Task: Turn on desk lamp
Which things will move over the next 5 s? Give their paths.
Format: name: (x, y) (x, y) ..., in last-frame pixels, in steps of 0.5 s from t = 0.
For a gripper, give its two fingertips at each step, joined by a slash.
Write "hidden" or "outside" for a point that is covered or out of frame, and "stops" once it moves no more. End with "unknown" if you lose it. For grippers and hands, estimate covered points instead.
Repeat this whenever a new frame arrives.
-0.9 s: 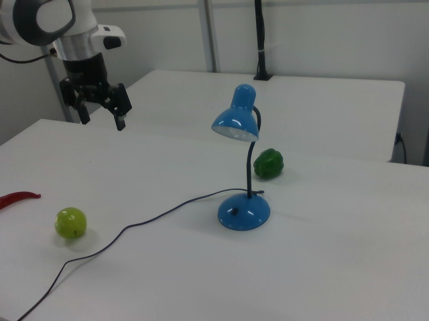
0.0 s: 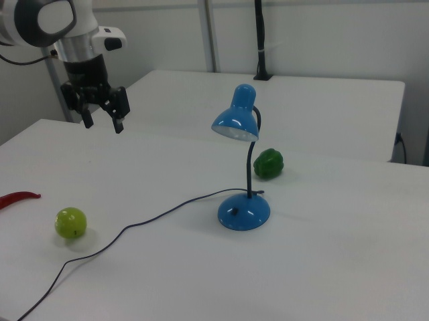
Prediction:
gripper: (119, 131)/(92, 127) (107, 132)/(106, 132) (107, 135)/(107, 135) (128, 167)/(128, 167) (153, 204)/(153, 204) (178, 220)/(178, 220) (210, 217)/(210, 216) (223, 209)/(222, 209) (233, 204)/(233, 204) (238, 204)/(237, 204) (237, 206)/(237, 206)

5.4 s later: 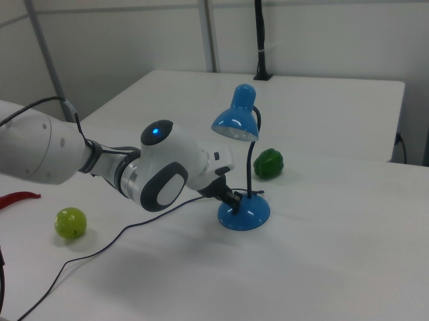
gripper: (237, 207)/(237, 207) (238, 208)/(237, 208) (238, 208)/(238, 208) (238, 208)/(238, 208) (238, 208)/(238, 208) (238, 209)/(238, 209) (239, 209)/(239, 209) (234, 217)/(233, 217) (209, 225)/(209, 225) (169, 209)/(166, 208) (136, 159)/(107, 151)

